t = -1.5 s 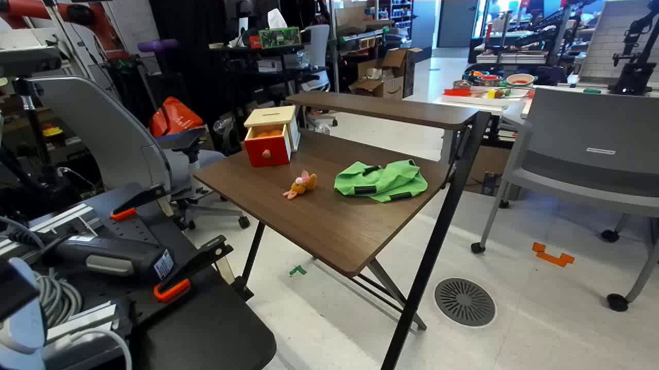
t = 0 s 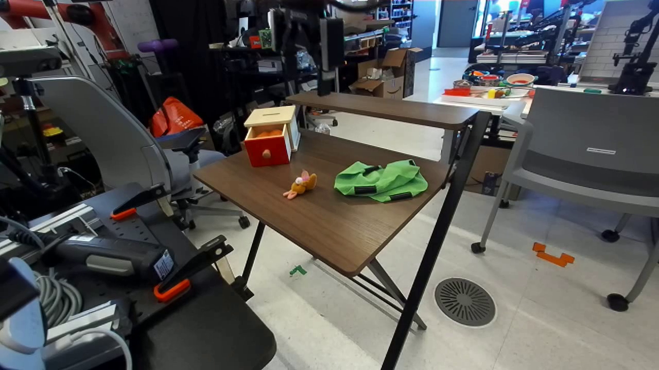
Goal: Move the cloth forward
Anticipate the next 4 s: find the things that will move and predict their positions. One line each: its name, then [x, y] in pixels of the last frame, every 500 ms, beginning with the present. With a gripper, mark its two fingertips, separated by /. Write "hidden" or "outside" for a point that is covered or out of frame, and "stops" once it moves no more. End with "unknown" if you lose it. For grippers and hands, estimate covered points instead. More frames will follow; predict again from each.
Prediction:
green cloth with black strips: [381, 181] [381, 181] [381, 181] [380, 181] [373, 185] [365, 190] [339, 203] [311, 223] [305, 229]
gripper: [324, 95]/[294, 82] [369, 144]/[346, 126] [393, 166]/[375, 147] [397, 186]/[380, 167] [394, 199]/[377, 181] [388, 203]/[368, 185] [359, 218]/[338, 199] [328, 241]/[307, 219] [321, 243]/[300, 221]

